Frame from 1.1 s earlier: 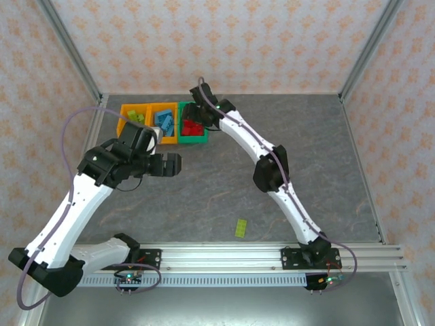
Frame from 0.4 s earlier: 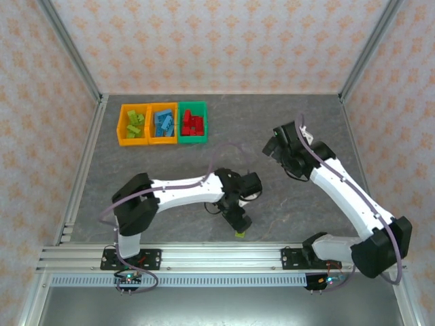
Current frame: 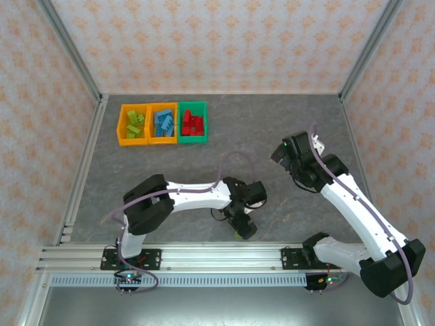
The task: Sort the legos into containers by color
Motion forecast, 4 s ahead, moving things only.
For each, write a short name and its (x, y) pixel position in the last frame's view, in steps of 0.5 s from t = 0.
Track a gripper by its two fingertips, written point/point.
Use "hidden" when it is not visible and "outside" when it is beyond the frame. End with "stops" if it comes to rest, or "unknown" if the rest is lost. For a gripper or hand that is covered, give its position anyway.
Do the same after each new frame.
lime green lego brick: (240, 230) (228, 219) (224, 213) (182, 137) (138, 117) (141, 122) stops
robot's left gripper: (230, 215)/(246, 233) (229, 217)/(236, 224) (224, 209)/(229, 213) (182, 133)/(187, 133) (130, 111)/(136, 109) (126, 124)/(141, 117) (123, 140)/(151, 137) (124, 168)/(149, 165) (132, 154)/(156, 152)
robot's right gripper: (281, 154)/(302, 170) (283, 154)/(304, 170) (277, 155)/(296, 171) (248, 163)/(266, 177) (246, 165)/(264, 178) (265, 167)/(283, 182) (293, 158)/(319, 169) (295, 151)/(316, 156) (298, 150)/(321, 157)

